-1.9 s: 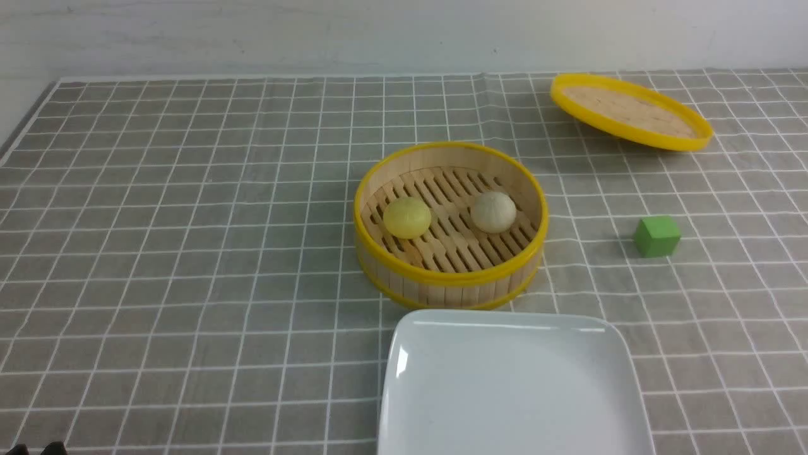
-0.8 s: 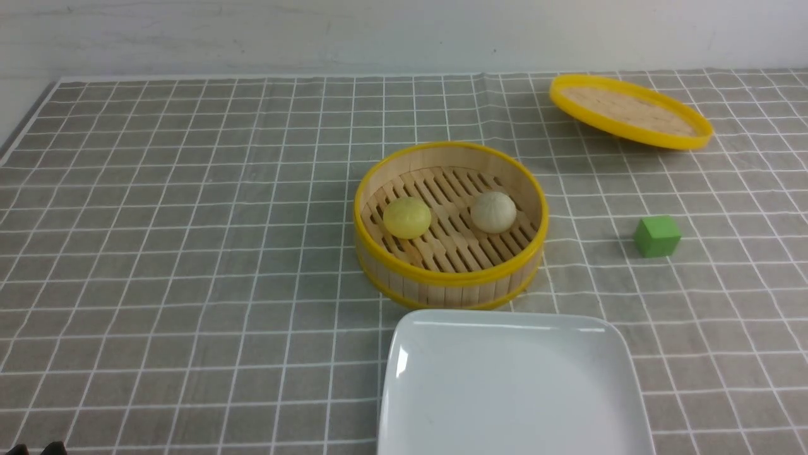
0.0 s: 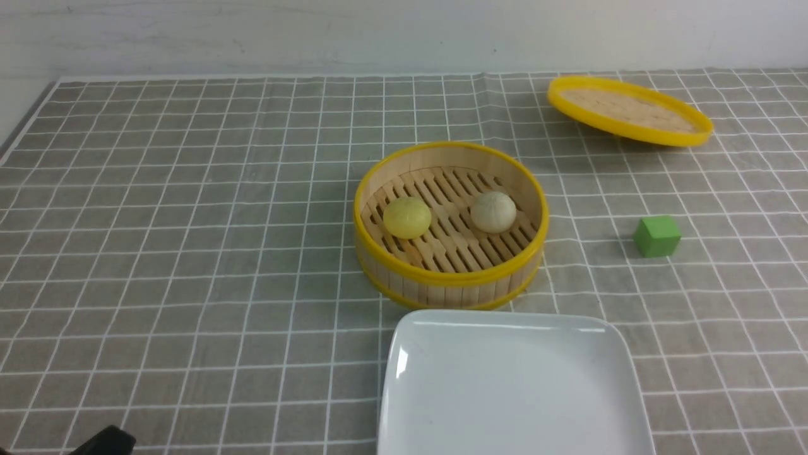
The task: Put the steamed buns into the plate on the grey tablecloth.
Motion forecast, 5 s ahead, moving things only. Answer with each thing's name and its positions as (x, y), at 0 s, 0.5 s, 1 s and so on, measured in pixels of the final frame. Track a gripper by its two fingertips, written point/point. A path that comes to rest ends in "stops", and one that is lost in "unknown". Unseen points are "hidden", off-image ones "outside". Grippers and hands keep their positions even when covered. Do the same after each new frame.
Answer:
white steamed bun: (494, 211) (494, 211) (494, 211) (494, 211) (503, 194) (525, 150) (578, 353) (557, 377) (571, 369) stops
robot's left gripper: outside/(120, 442) (100, 431)/(104, 419) outside outside outside outside outside outside (93, 339)/(125, 326) (329, 233)/(360, 226) (394, 184)/(436, 184)
robot's right gripper: outside outside (631, 283)/(632, 283) (507, 211)/(518, 208) (479, 222)/(510, 212) (491, 141)/(494, 140) (564, 344)/(573, 342) (526, 378)/(578, 358) (633, 266)/(646, 258) outside outside

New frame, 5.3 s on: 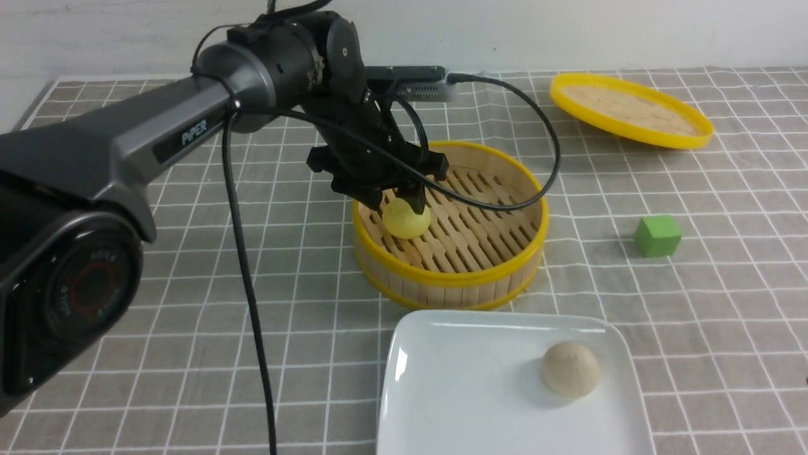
yellow steamed bun: (407, 217) (408, 221) (393, 192) (449, 353) (455, 392) (444, 387) stops
robot's left gripper: (383, 203)/(423, 207) (402, 216)/(412, 217) (384, 137)/(386, 137) (455, 376)/(462, 379) (446, 353)/(493, 372) (386, 207)/(392, 210) (381, 201)/(382, 201) (371, 207)/(373, 208) (343, 185)/(345, 187) (198, 62)/(204, 64) outside

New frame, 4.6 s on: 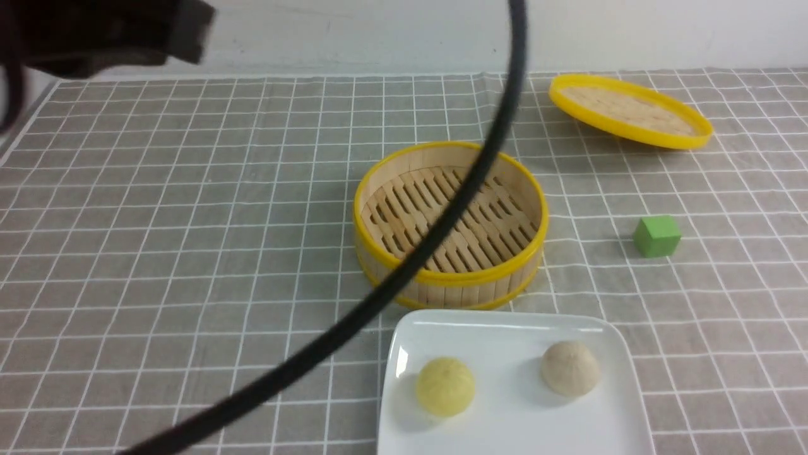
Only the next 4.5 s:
robot's left gripper: (142, 30)/(149, 33) outside outside (218, 325)/(223, 326) (202, 348)/(209, 349) (160, 358)/(168, 359) outside stops

